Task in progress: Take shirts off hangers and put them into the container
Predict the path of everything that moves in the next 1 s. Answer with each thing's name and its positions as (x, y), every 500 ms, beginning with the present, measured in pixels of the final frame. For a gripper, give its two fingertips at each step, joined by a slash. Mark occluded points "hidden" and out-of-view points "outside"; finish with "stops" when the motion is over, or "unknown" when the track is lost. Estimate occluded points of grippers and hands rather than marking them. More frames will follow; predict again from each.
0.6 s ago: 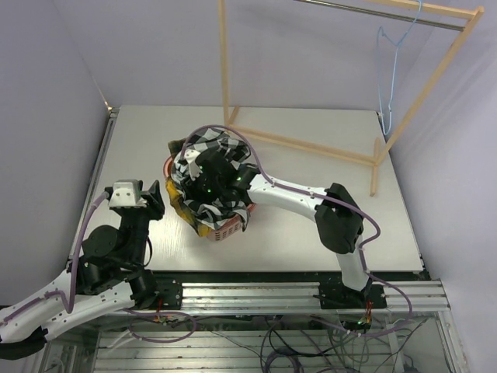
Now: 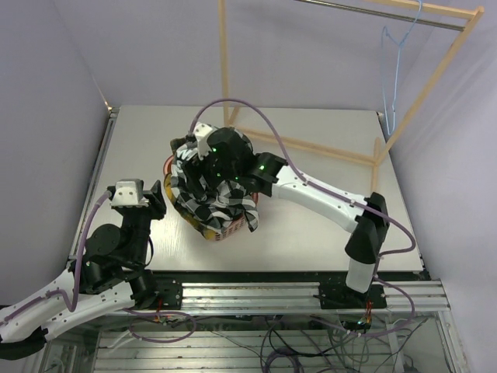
robot's right gripper: (188, 185)/(205, 168) (233, 172)/(259, 155) (275, 199)/(301, 187)

